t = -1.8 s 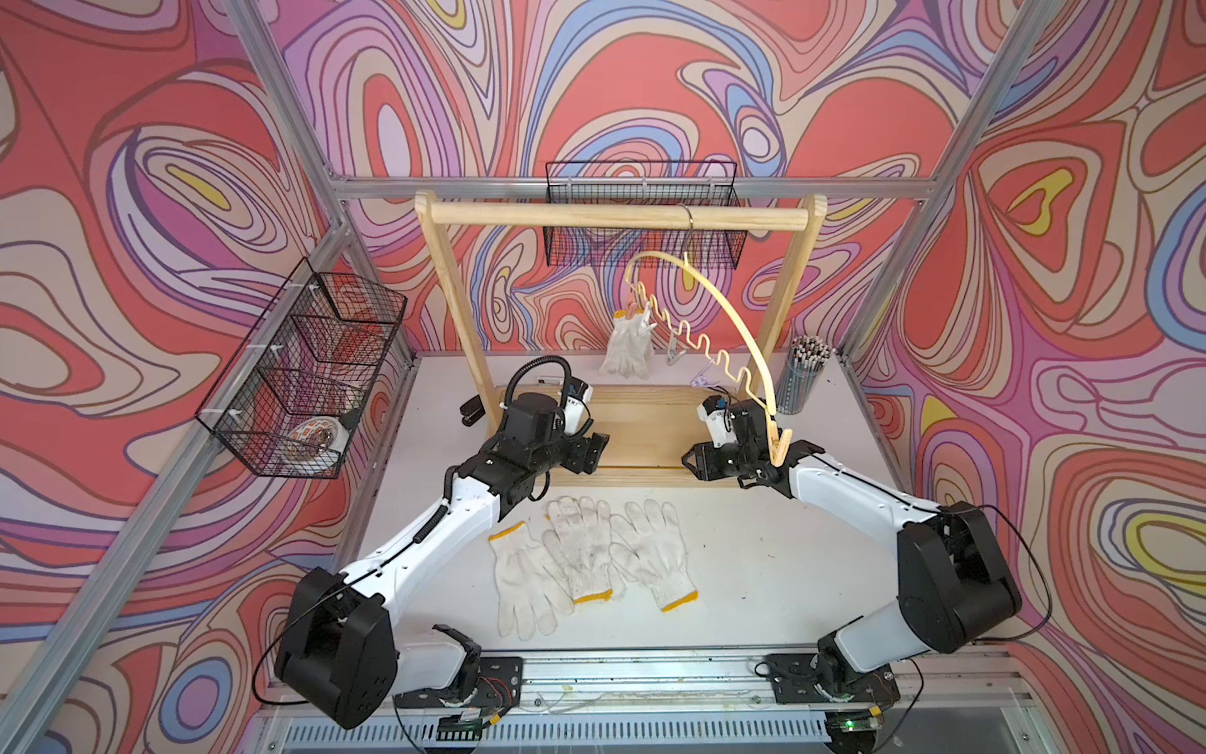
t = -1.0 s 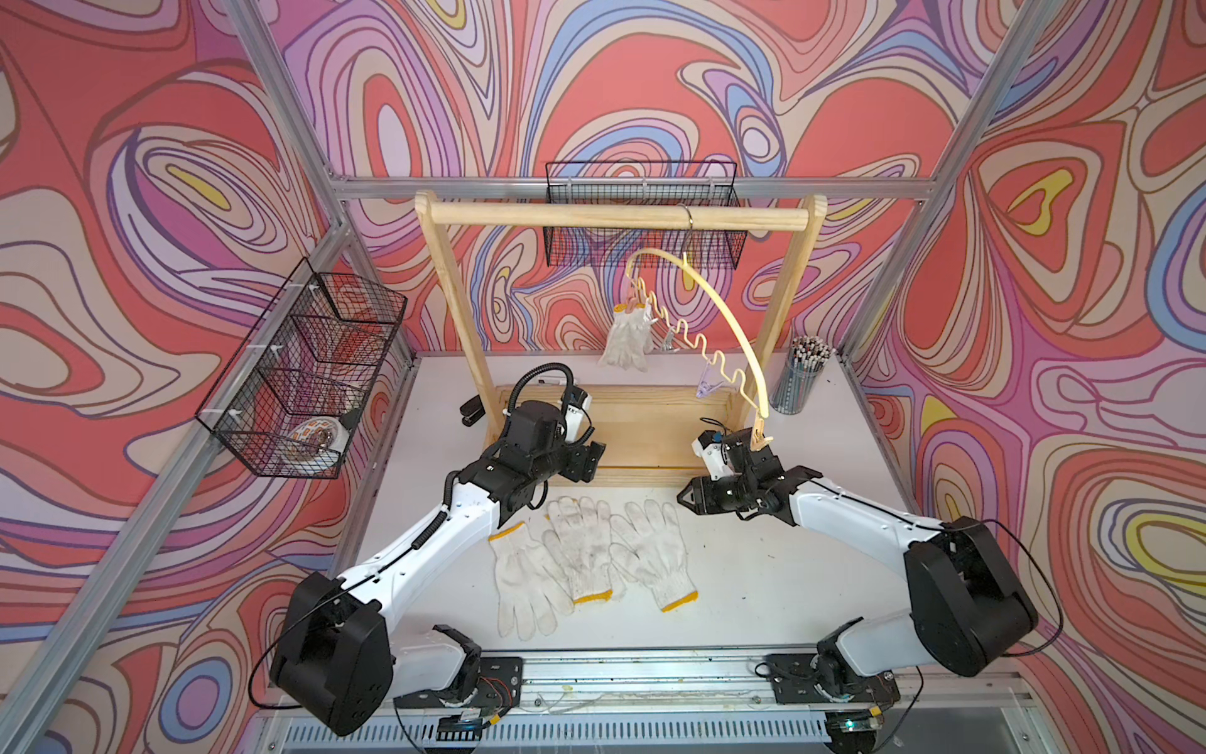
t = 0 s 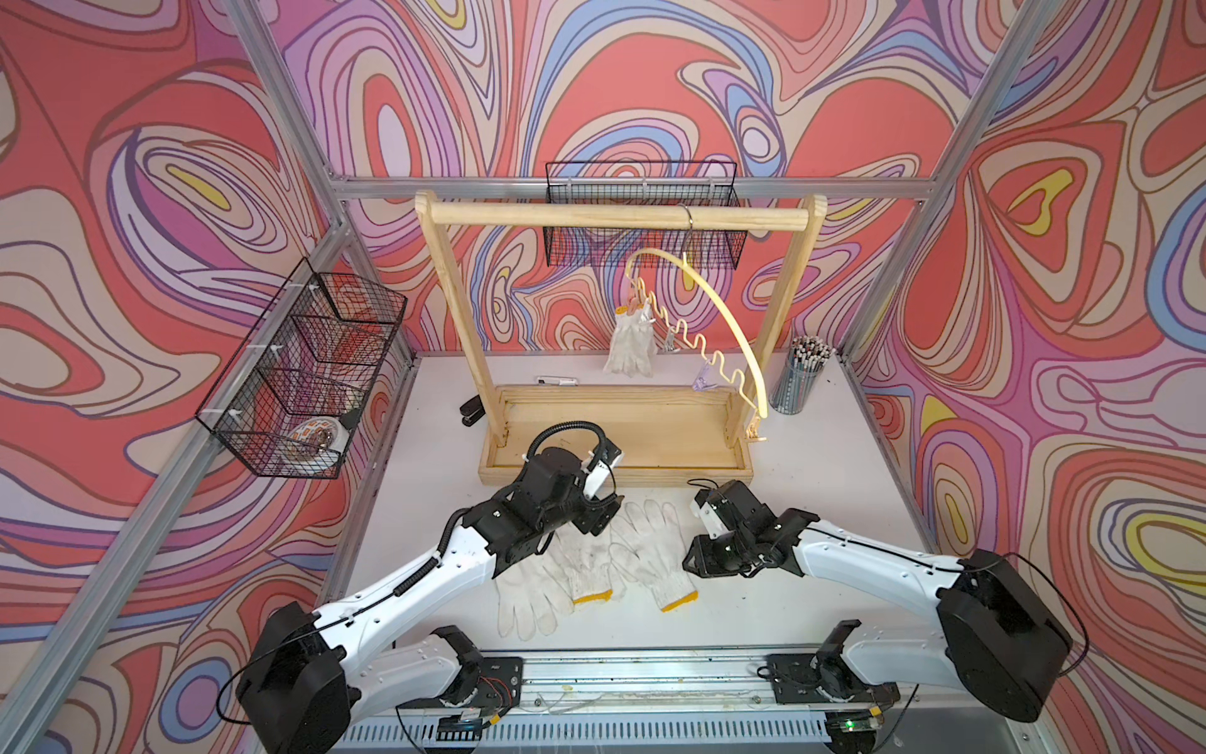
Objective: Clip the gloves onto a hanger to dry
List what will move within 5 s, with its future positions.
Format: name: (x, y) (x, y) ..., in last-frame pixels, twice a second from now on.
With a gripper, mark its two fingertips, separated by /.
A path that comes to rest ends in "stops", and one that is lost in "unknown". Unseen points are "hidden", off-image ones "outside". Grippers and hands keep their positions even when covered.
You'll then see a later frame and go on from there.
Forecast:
white glove with yellow cuff: (654, 554) (654, 554) (653, 552) (653, 543) (653, 533) (652, 526) (654, 524) (654, 527) (655, 532) (659, 530) (666, 524)
robot's left gripper: (591, 467)/(621, 497) (601, 492)/(628, 530) (603, 504)/(627, 544) (617, 521)/(636, 562) (636, 541)/(648, 578) (657, 543)/(666, 569) (663, 542)/(667, 550) (664, 536)/(665, 537) (647, 507)/(648, 508) stops
robot's right gripper: (684, 566)/(695, 566) (680, 568)/(692, 567) (676, 568)/(679, 568) (665, 541)/(666, 541) (667, 527)/(668, 527) (665, 525)/(665, 525) (666, 523)/(667, 523) (669, 516)/(681, 519) (685, 497)/(703, 500) (693, 498)/(705, 493) (697, 496)/(707, 487)

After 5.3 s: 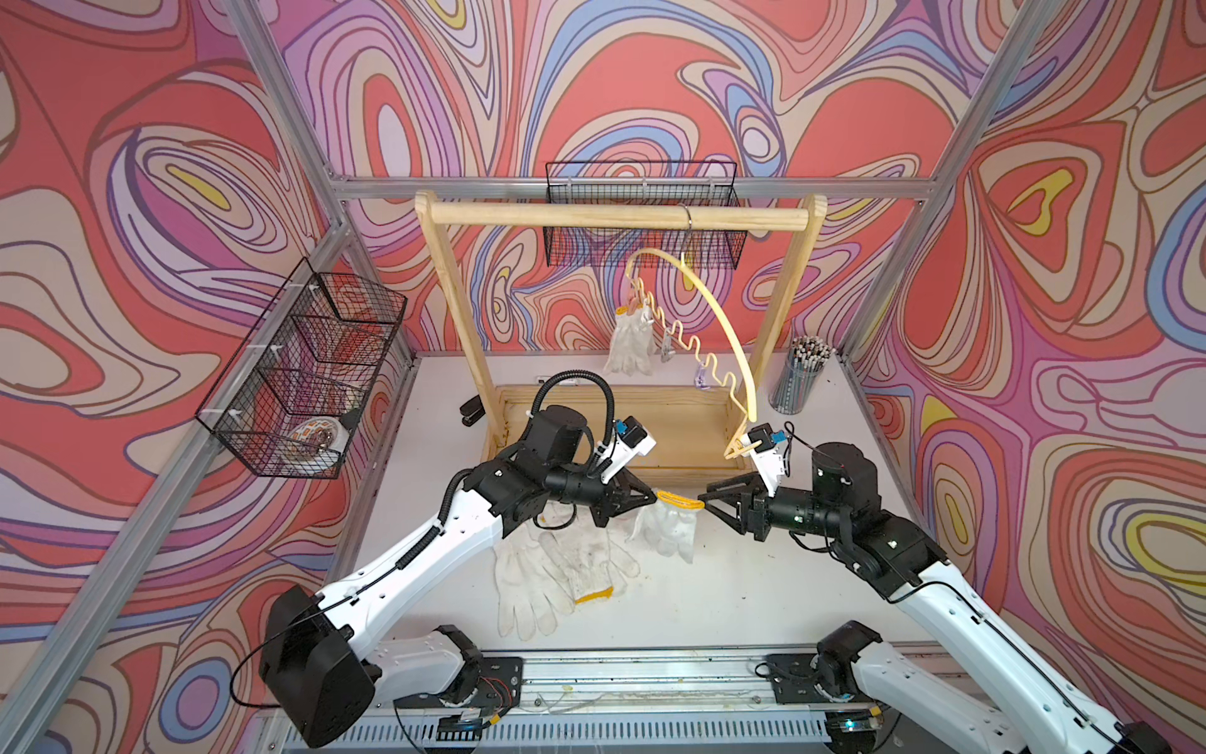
white glove with yellow cuff: (669, 526) (667, 516) (671, 516) (676, 515) (679, 514) (685, 513) (687, 513) (680, 504) (684, 500) (697, 485) (712, 468)
robot's left gripper: (655, 497)/(655, 498) (652, 491)/(653, 491) (658, 488)/(659, 489) (665, 484)/(666, 485) (669, 485)/(669, 486) (668, 487)/(668, 488) (640, 457)/(656, 474) (622, 397)/(653, 421) (608, 369)/(640, 389) (609, 369)/(642, 389) (613, 358)/(645, 378)
robot's right gripper: (699, 499)/(707, 489) (700, 500)/(708, 490) (695, 497)/(702, 487) (695, 496)/(701, 487) (698, 491)/(701, 487) (701, 485)/(701, 484) (699, 490)/(700, 489) (689, 477)/(690, 477) (692, 483)/(694, 483) (698, 468)/(699, 467) (725, 448)/(726, 447)

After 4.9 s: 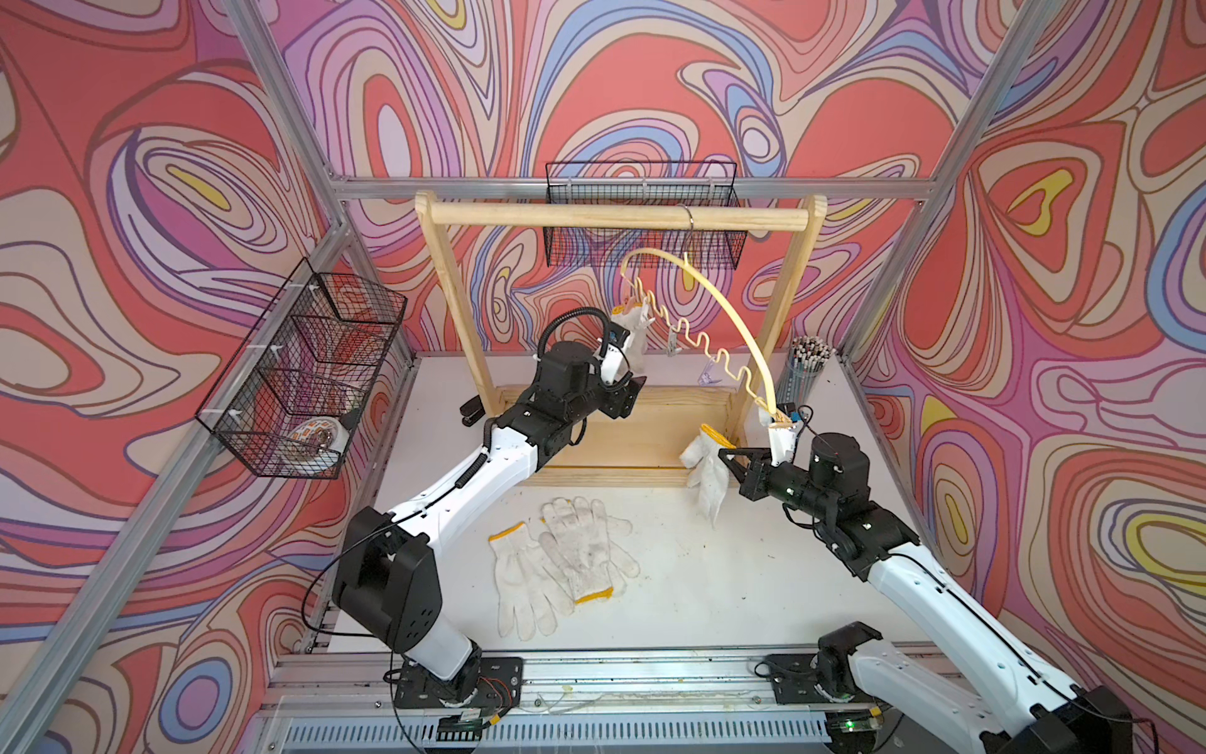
white glove with yellow cuff: (709, 471) (705, 454) (686, 400) (676, 390) (652, 400) (651, 395) (650, 391) (650, 391) (648, 392) (643, 392) (633, 385)
robot's left gripper: (612, 359)/(644, 379) (615, 357)/(647, 377) (620, 331)/(648, 351) (628, 327)/(654, 348) (630, 316)/(654, 336) (637, 308)/(659, 330) (636, 300)/(656, 321) (643, 301)/(662, 322) (647, 305)/(659, 318) (647, 308)/(650, 312) (632, 304)/(636, 308)
robot's right gripper: (720, 452)/(722, 452) (716, 429)/(717, 429) (693, 377)/(694, 377) (685, 366)/(686, 366) (661, 374)/(662, 373) (658, 367)/(659, 367) (656, 367)/(657, 367) (656, 368)/(657, 368) (656, 369)/(657, 369) (652, 371)/(653, 371) (642, 361)/(643, 361)

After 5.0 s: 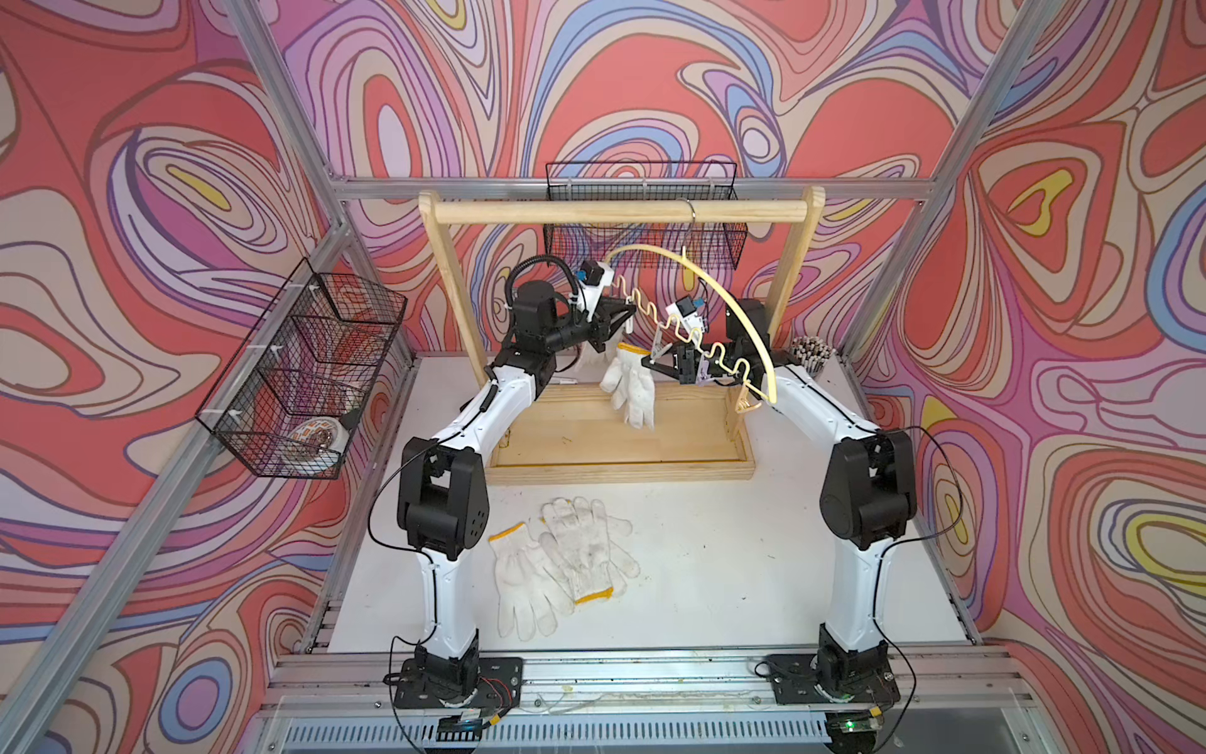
robot's right gripper: (642, 361)/(643, 361) (638, 358)/(638, 358) (636, 356)/(636, 355) (634, 350)/(634, 349) (632, 344)/(632, 343) stops

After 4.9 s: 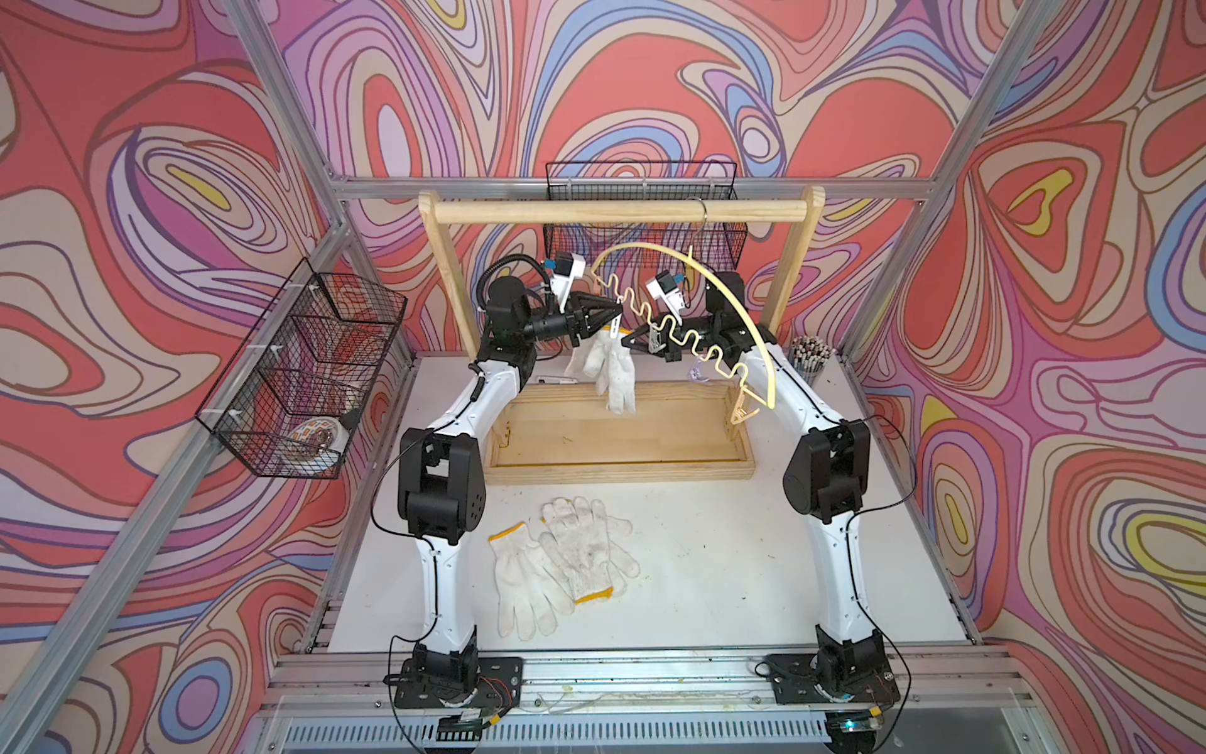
white glove with yellow cuff: (618, 369) (618, 364) (630, 361) (650, 358) (660, 359) stops
white glove with yellow cuff: (594, 351) (597, 354) (611, 349) (627, 343) (631, 345) (636, 346) stops
curved yellow clip hanger: (686, 317) (697, 317) (705, 317) (714, 319) (716, 320) (715, 321) (715, 323) (719, 330) (720, 341) (716, 336) (714, 331)
robot's left gripper: (620, 304)/(622, 308) (617, 298)/(624, 314) (613, 304)/(622, 320) (608, 300)/(619, 317) (603, 303)/(617, 319) (597, 309)/(614, 323) (595, 306)/(615, 321) (602, 319)/(624, 334) (597, 330)/(623, 346) (592, 331)/(621, 347) (585, 354)/(616, 369)
robot's right gripper: (623, 341)/(623, 340) (625, 339)/(625, 338) (629, 344)/(630, 340) (632, 337)/(642, 327) (646, 346)/(665, 337) (657, 341)/(681, 331) (661, 361)/(689, 352) (677, 373)/(707, 365) (688, 394)/(719, 389) (695, 418)/(724, 413) (707, 452)/(732, 451)

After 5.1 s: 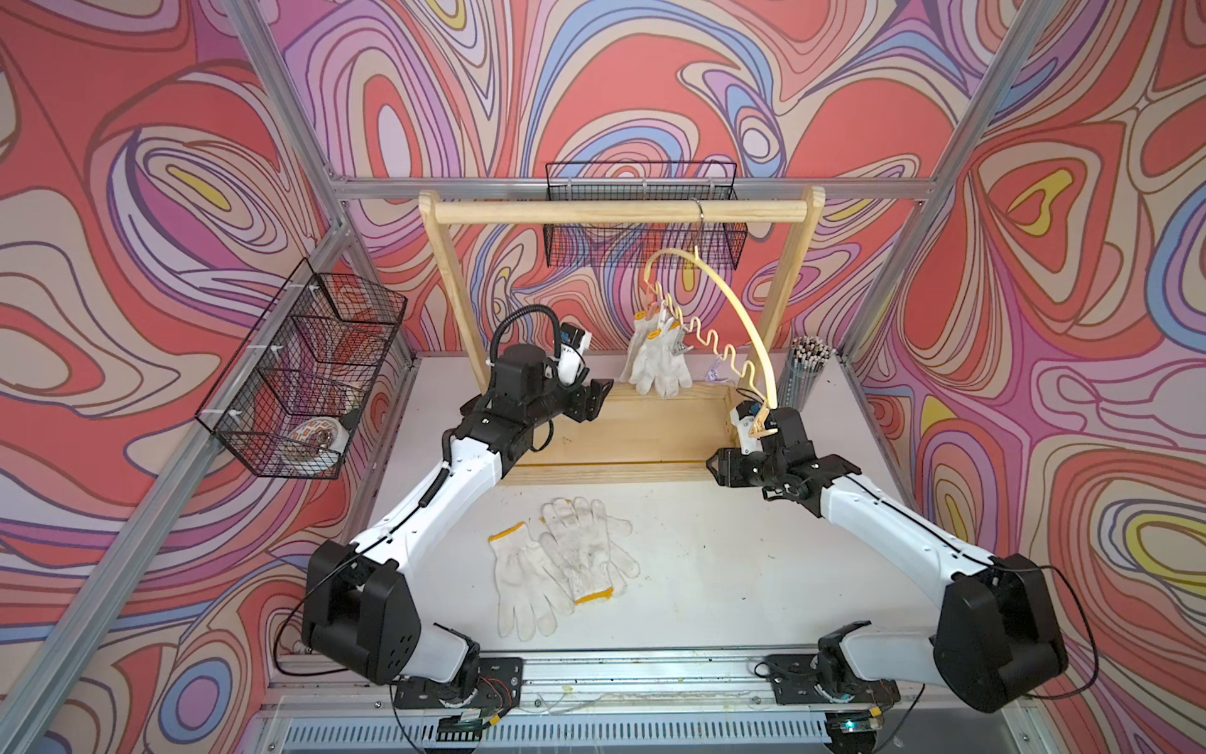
white glove with yellow cuff: (590, 549) (590, 549) (590, 549) (590, 549) (586, 551) (592, 552) (609, 549) (627, 541) stops
robot's left gripper: (581, 366)/(612, 381) (560, 446)/(592, 462) (547, 448)/(581, 462) (529, 455)/(565, 467) (521, 456)/(558, 467) (515, 457)/(552, 467) (520, 459)/(557, 470) (526, 459)/(562, 470) (526, 459)/(563, 470) (529, 461)/(565, 472) (536, 460)/(571, 473)
robot's right gripper: (707, 463)/(731, 463) (691, 521)/(711, 520) (636, 566)/(656, 559) (604, 560)/(620, 553) (596, 567)/(607, 561) (599, 570)/(603, 567) (634, 563)/(635, 563) (650, 550)/(667, 545) (645, 558)/(663, 552) (652, 552)/(655, 551) (654, 545)/(656, 544)

